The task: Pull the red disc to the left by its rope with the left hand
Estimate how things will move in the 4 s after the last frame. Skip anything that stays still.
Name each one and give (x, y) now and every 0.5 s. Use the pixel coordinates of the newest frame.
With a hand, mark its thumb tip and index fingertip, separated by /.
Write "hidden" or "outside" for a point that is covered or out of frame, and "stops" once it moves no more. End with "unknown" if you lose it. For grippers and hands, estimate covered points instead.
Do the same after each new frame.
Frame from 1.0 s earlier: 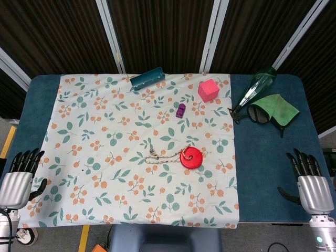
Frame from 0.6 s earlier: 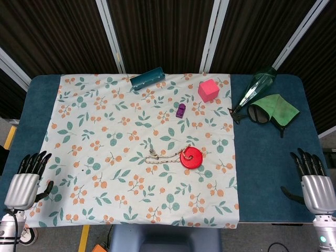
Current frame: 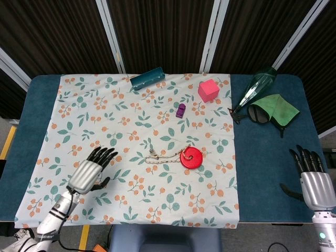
red disc with rope: (191, 157) (191, 157) (191, 157) (191, 157) (191, 157) (191, 157) (176, 154) (90, 152) (81, 152)
left robot hand: (109, 178)/(117, 153) (138, 176)/(150, 154) (147, 178)/(158, 160) (145, 175)/(154, 161) (144, 173)/(151, 162) (143, 170)/(145, 165) (108, 154)/(110, 147) (10, 152)/(10, 148) (25, 149)/(23, 144)
right robot hand: (280, 184)/(290, 150) (287, 184)/(299, 150) (295, 185)/(310, 151) (295, 184)/(310, 150) (295, 184)/(310, 150) (294, 183)/(309, 149) (292, 182)/(307, 148) (287, 180)/(299, 146) (287, 181)/(299, 147)

